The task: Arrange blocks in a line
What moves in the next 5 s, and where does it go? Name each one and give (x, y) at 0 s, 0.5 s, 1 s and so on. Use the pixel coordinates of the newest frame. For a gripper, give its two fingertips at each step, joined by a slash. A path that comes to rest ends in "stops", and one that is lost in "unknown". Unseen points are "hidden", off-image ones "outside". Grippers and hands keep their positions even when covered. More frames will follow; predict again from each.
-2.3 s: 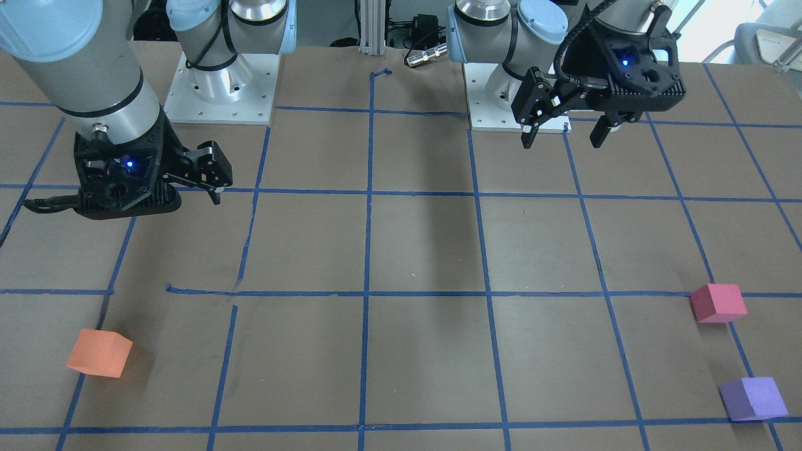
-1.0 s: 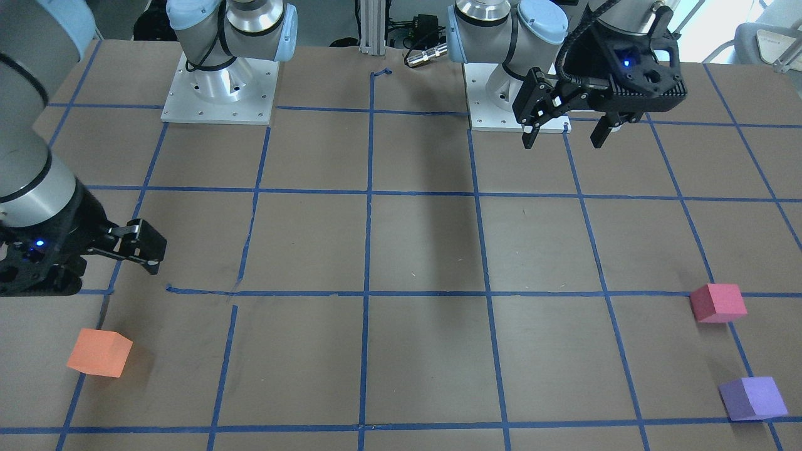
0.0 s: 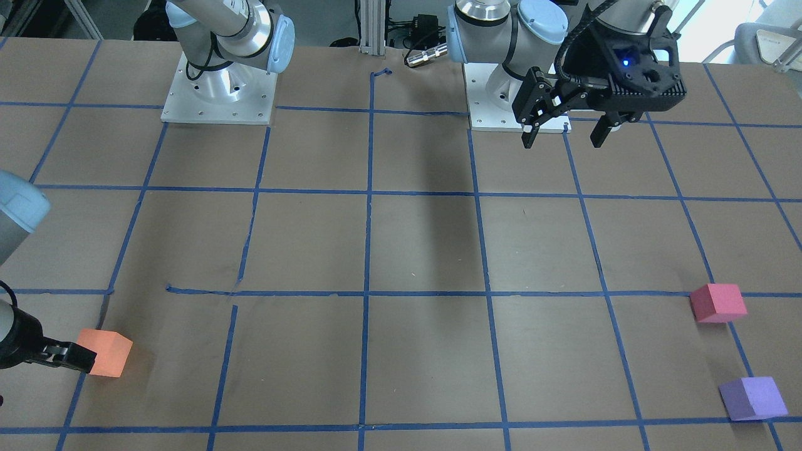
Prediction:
orange block: (100, 353) (100, 353) (100, 353) (122, 354) (164, 356) (263, 350) (371, 344) (380, 343) stops
robot's right gripper: (87, 367)/(35, 358) (101, 368)/(48, 360) (117, 367)/(67, 360) (121, 362)/(86, 358) (172, 361)/(138, 364) (317, 341)/(285, 347) (391, 337)/(361, 341) (400, 340)/(371, 344) (398, 341)/(370, 345) (399, 342)/(368, 344) (408, 340)/(360, 342)

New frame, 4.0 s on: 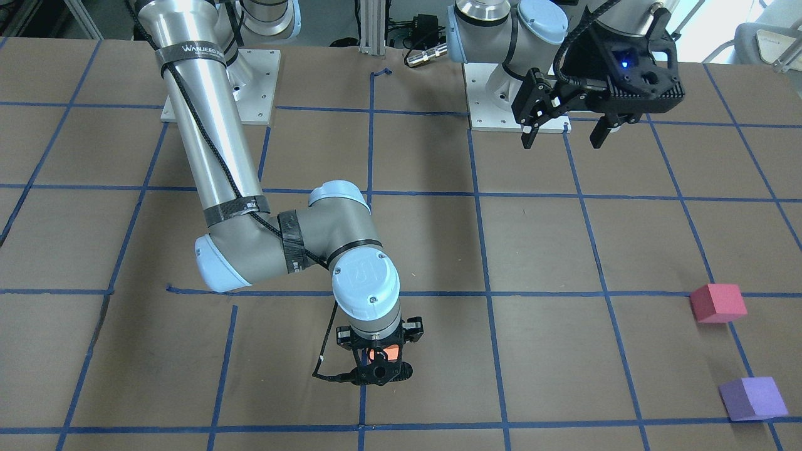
orange block: (385, 343) (385, 342) (385, 340) (385, 338) (385, 338) (385, 338) (385, 338) (385, 338) (385, 338) (385, 338) (451, 336)
robot's left gripper: (590, 145)/(527, 145) (591, 145)/(529, 146) (596, 153)/(534, 155) (591, 197)/(531, 203) (528, 268)/(471, 275) (450, 320)/(396, 326) (423, 331)/(371, 337) (415, 338)/(365, 347) (411, 341)/(363, 349) (407, 340)/(363, 347) (400, 342)/(373, 346)
robot's right gripper: (398, 341)/(370, 345) (399, 342)/(369, 344) (408, 340)/(360, 342) (357, 323)/(304, 323) (257, 252)/(193, 254) (239, 151)/(172, 157) (224, 133)/(156, 136) (216, 148)/(147, 150) stops

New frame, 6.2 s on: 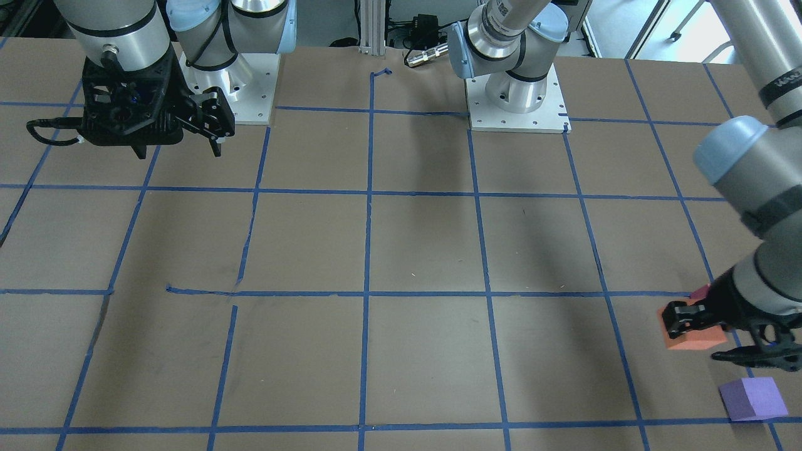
orange block: (692, 327) (712, 332) (732, 337) (751, 342) (744, 344) (737, 346) stops
robot's left gripper: (695, 333)/(663, 334) (771, 331)/(741, 330) (776, 345)/(748, 345) (763, 348)/(736, 348) (750, 350)/(724, 350) (744, 352)/(718, 352) (745, 356)/(719, 355) (745, 357)/(719, 357) (745, 357)/(720, 357) (747, 357)/(719, 356) (763, 356)/(717, 355)

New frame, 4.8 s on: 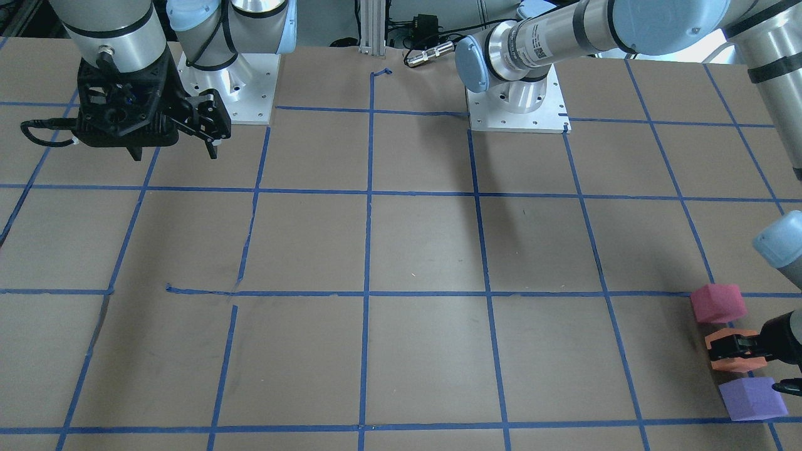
robot's left gripper: (759, 357)/(714, 356) (785, 346)/(736, 344) (796, 275)/(742, 271) (789, 187)/(731, 185) (728, 182)/(667, 181) (610, 177)/(549, 182) (579, 171)/(518, 179) (565, 180)/(506, 188) (557, 187)/(499, 195) (554, 182)/(496, 190) (553, 179)/(495, 186)

